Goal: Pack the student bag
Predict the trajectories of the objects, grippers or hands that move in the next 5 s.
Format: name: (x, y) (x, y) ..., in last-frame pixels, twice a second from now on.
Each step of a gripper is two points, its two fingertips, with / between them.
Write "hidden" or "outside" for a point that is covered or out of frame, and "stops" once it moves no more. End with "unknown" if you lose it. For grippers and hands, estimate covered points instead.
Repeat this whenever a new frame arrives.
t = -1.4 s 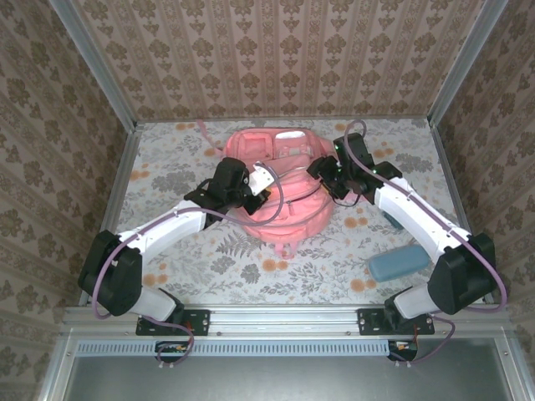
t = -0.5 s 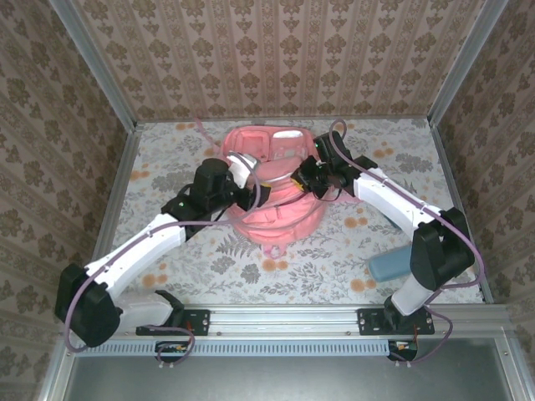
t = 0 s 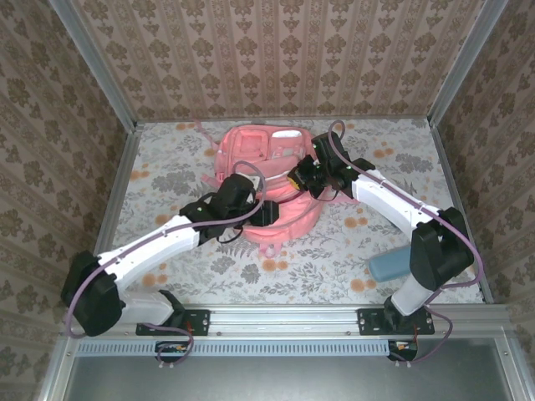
pink backpack: (270, 184) (270, 184) (269, 184) (271, 185) (274, 186) (282, 186) (287, 188) stops
robot's left gripper: (262, 209)/(276, 210) (267, 216)/(276, 216) (264, 217)/(264, 217) (236, 222)/(236, 222) (226, 210)/(226, 210) (232, 201)/(232, 201) (214, 183)/(235, 189) (213, 175)/(241, 180) (211, 173)/(239, 177) (209, 175)/(237, 178) (211, 179)/(239, 181)
robot's right gripper: (289, 179)/(289, 180) (287, 180)/(288, 181) (288, 181)/(288, 182) (297, 183)/(298, 184) (300, 183)/(300, 184) (313, 185)/(314, 186) (314, 187)/(331, 198) (336, 179)/(361, 191) (384, 187)/(405, 204) (388, 213)/(411, 234) (378, 238)/(402, 260)

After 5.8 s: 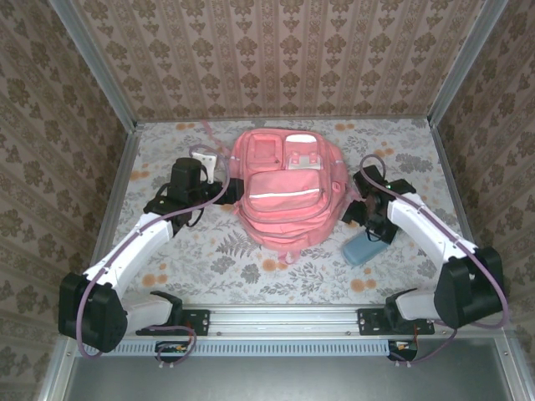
light blue pencil case: (369, 244) (370, 242) (371, 241) (373, 241) (374, 213) (374, 206) (373, 204) (366, 196) (351, 192) (336, 187) (322, 185)
robot's left gripper: (212, 180)/(239, 183) (213, 181)/(240, 184) (215, 182)/(242, 185) (221, 178)/(248, 182) (271, 183)/(288, 201) (287, 195)/(294, 213) (292, 201)/(294, 208) (291, 173)/(291, 173) (293, 164)/(293, 164) (295, 169)/(295, 169) (295, 168)/(295, 168)
robot's right gripper: (352, 222)/(379, 236) (344, 238)/(368, 258) (345, 243)/(365, 261) (351, 247)/(368, 259) (355, 223)/(373, 233) (356, 218)/(374, 228) (355, 218)/(373, 227) (349, 214)/(367, 221) (317, 222)/(334, 224) (314, 209)/(333, 211) (314, 196)/(341, 197)

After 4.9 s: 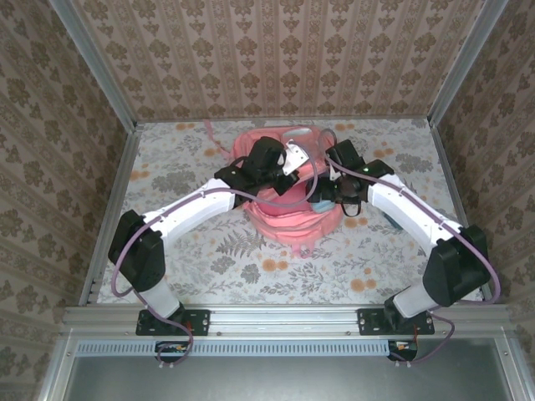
light blue pencil case: (324, 184) (313, 188) (312, 183) (313, 176) hidden hidden hidden hidden hidden hidden hidden
robot's left gripper: (294, 168)/(294, 168) (294, 169)/(294, 169) (295, 169)/(295, 169) (297, 173)/(297, 173) (297, 172)/(297, 172) (300, 172)/(300, 172) (288, 159)/(306, 171) (238, 192)/(252, 186) (244, 199)/(251, 193) (248, 198)/(252, 195) (253, 193)/(253, 193)
robot's right gripper: (312, 195)/(339, 196) (320, 213)/(332, 216) (306, 214)/(310, 216) (317, 195)/(321, 197) (323, 178)/(323, 178) (328, 174)/(329, 176) (347, 194)/(363, 208) (307, 206)/(333, 214) (291, 205)/(319, 212) (289, 205)/(317, 211) (278, 210)/(304, 212)

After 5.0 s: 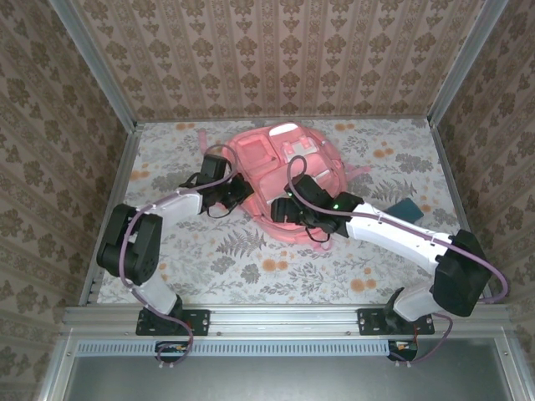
pink backpack: (287, 182) (287, 182) (288, 181) (288, 181) (287, 181) (282, 182) (275, 182) (273, 182) stops
robot's left gripper: (253, 192)/(253, 192) (256, 187)/(256, 187) (256, 187)/(256, 187) (256, 187)/(256, 187) (252, 189)/(252, 189) (234, 186)/(240, 181) (216, 200)/(223, 190) (223, 199)/(227, 193) (222, 201)/(226, 194) (227, 201)/(228, 199) (221, 196)/(221, 195)
robot's right gripper: (278, 210)/(303, 212) (260, 215)/(279, 217) (265, 221)/(275, 222) (269, 219)/(273, 219) (285, 223)/(285, 223) (281, 228)/(281, 228) (238, 216)/(238, 216) (238, 216)/(238, 216) (238, 217)/(238, 217) (239, 217)/(239, 217) (286, 219)/(286, 219)

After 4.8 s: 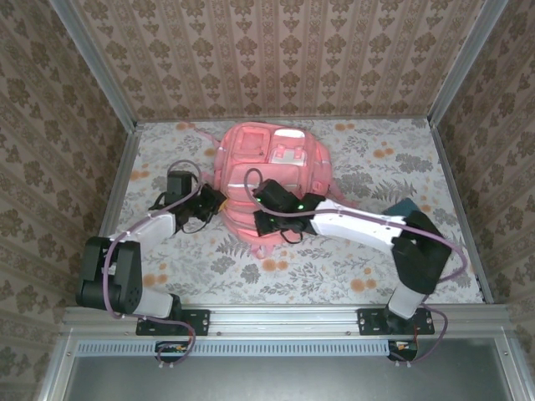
pink backpack: (272, 182) (267, 182) (255, 176) (255, 176) (256, 175) (256, 177) (258, 180) (271, 183) (278, 185) stops
robot's left gripper: (225, 200)/(225, 199) (209, 198)/(213, 191) (203, 208)/(209, 196) (217, 206)/(220, 198) (220, 202)/(220, 202) (222, 202)/(222, 202) (214, 212)/(224, 201) (210, 201)/(229, 191) (252, 178)/(267, 175) (282, 169)/(288, 168) (280, 170)/(285, 170)
robot's right gripper: (260, 220)/(261, 220) (288, 218)/(288, 218) (244, 214)/(245, 214) (241, 215)/(241, 215) (265, 212)/(265, 212) (293, 188)/(293, 188) (311, 181)/(312, 181) (307, 178)/(334, 177) (300, 196)/(316, 193) (302, 199)/(310, 195) (305, 205)/(311, 202)

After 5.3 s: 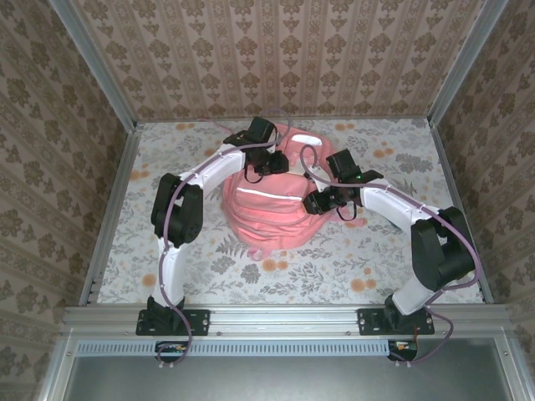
robot's left gripper: (279, 171)/(285, 170) (279, 171)/(282, 171) (280, 171)/(283, 170) (280, 171)/(284, 169) (280, 171)/(284, 169) (280, 170)/(283, 169) (281, 170)/(281, 170) (284, 171)/(284, 171) (271, 167)/(280, 163) (266, 207)/(277, 207) (280, 220)/(288, 220)
robot's right gripper: (305, 206)/(309, 204) (306, 210)/(306, 210) (302, 216)/(308, 214) (294, 218)/(308, 212) (293, 214)/(304, 209) (298, 212)/(302, 210) (296, 215)/(297, 214) (287, 220)/(287, 219) (302, 207)/(320, 204) (298, 196)/(311, 203) (295, 198)/(304, 205)

